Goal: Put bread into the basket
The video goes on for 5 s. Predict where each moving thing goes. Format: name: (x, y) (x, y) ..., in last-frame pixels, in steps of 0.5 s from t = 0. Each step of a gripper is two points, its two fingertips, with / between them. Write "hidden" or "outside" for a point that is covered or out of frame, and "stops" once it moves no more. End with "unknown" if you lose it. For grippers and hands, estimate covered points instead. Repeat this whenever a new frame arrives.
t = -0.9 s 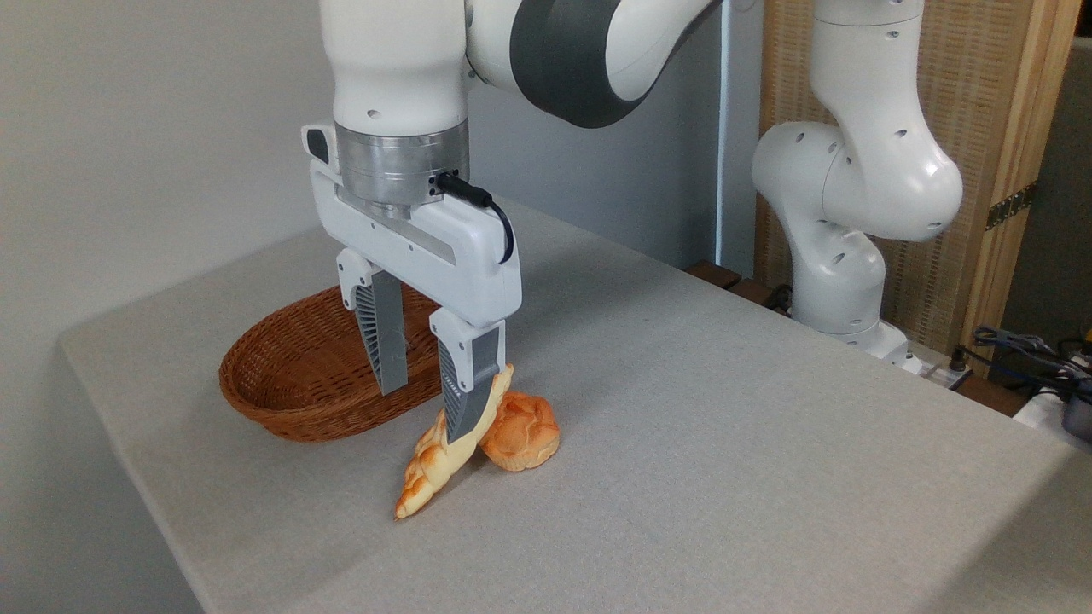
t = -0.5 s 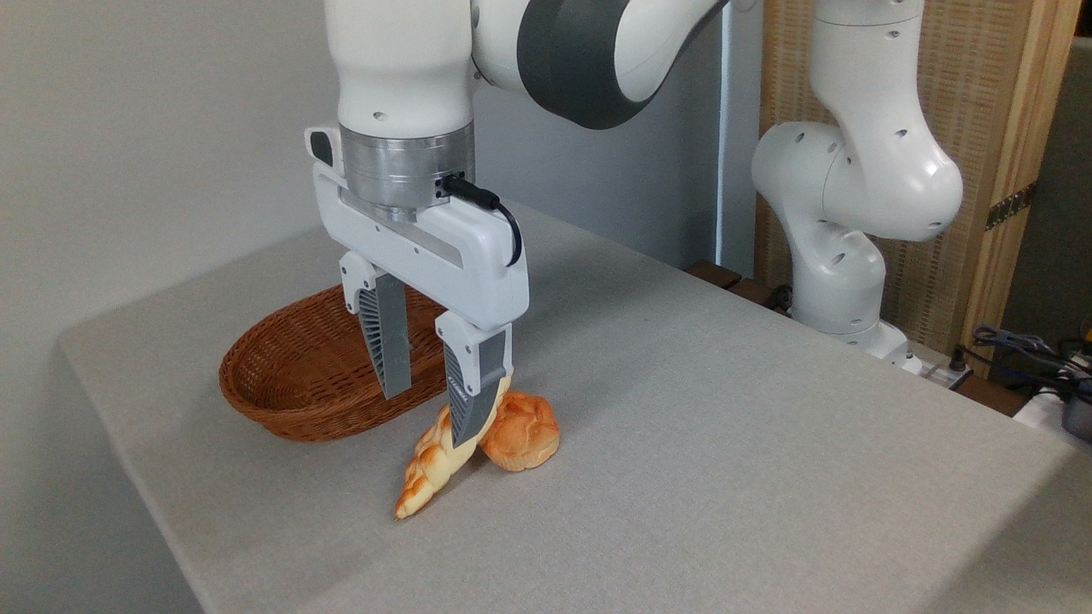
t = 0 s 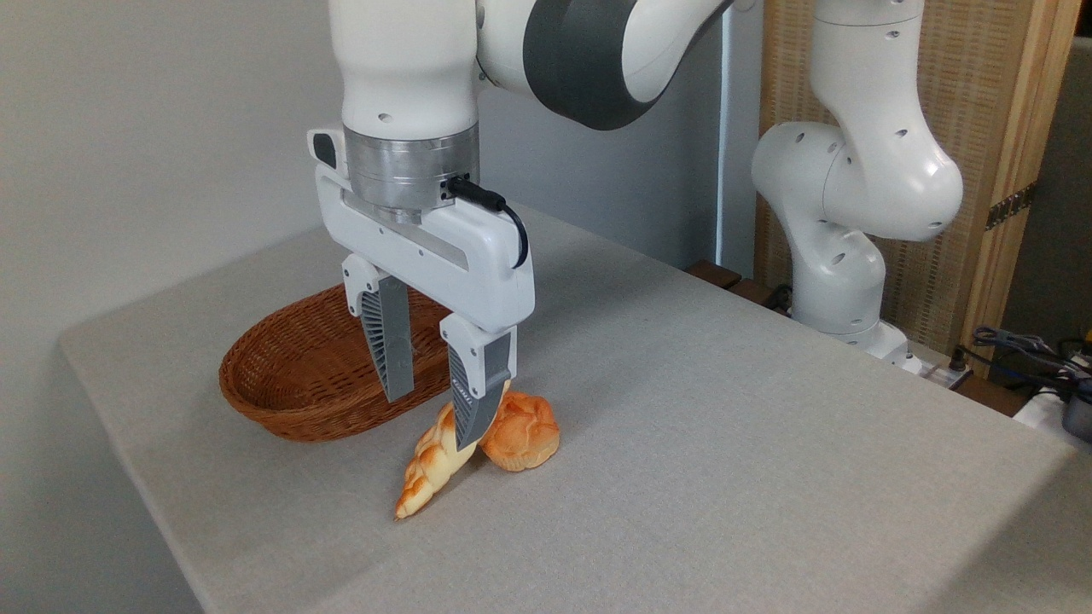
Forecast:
long braided bread: (452, 440) (452, 440) (452, 440) (452, 440) (452, 440) (452, 440) (452, 440) (452, 440) (451, 439) (443, 436) (417, 394)
robot gripper: (396, 401)/(462, 450) (399, 399)/(466, 449) (411, 394)/(476, 442) (416, 402)/(475, 449) (420, 410)/(475, 456) (427, 416)/(476, 460) (432, 419)/(477, 460) (435, 422)/(473, 457) (437, 425)/(468, 453) (429, 422)/(458, 448) (405, 380)/(434, 406)

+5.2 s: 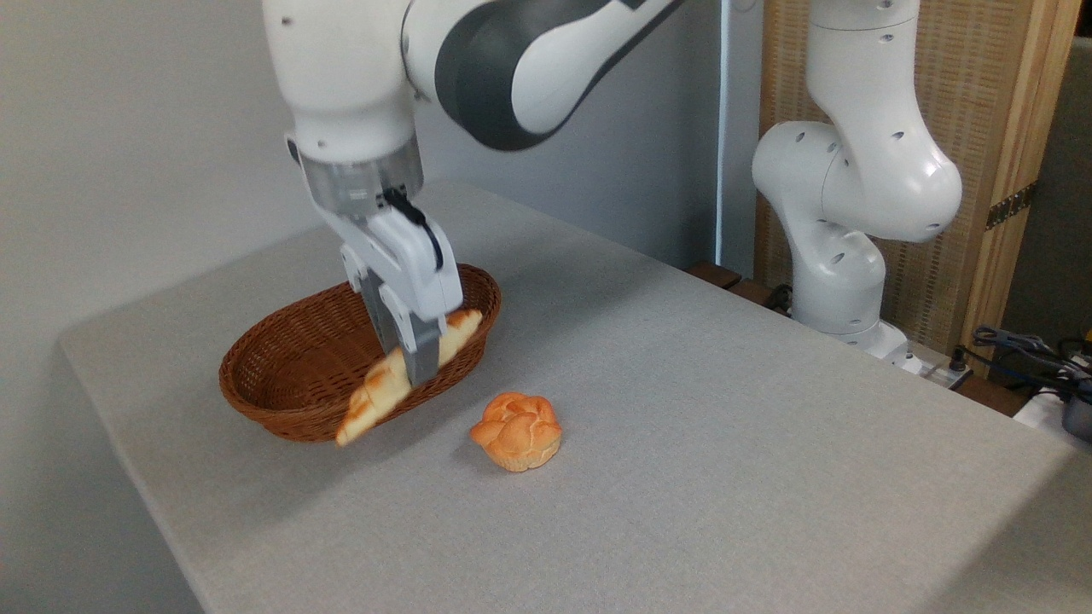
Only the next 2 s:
long braided bread: (406, 373) (387, 326) (380, 316) (382, 330) (384, 341)
robot gripper: (394, 360)/(423, 385) (375, 314)/(401, 338) (368, 300)/(398, 329) (369, 309)/(407, 346) (370, 316)/(415, 360)

